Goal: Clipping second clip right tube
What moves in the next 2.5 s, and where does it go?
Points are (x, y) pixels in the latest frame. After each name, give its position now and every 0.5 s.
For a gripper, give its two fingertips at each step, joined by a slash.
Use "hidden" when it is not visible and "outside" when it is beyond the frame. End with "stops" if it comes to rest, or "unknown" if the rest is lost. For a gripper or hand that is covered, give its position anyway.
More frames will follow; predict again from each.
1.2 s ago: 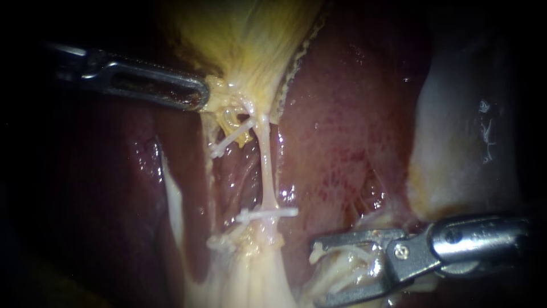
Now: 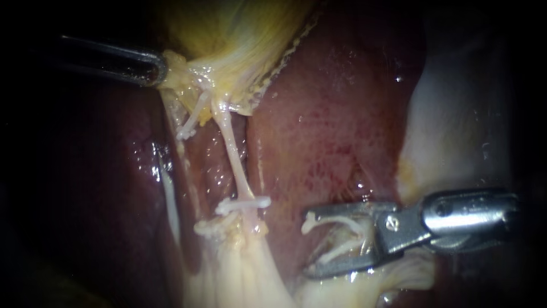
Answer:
white surgical clip: (339, 237) (307, 199) (270, 175) (255, 193) (242, 208) (240, 213)
right gripper: (303, 216)/(306, 274) (279, 178)/(274, 229) (248, 156)/(236, 199) (226, 179)/(224, 218) (209, 200)/(213, 233) (207, 213)/(208, 232)

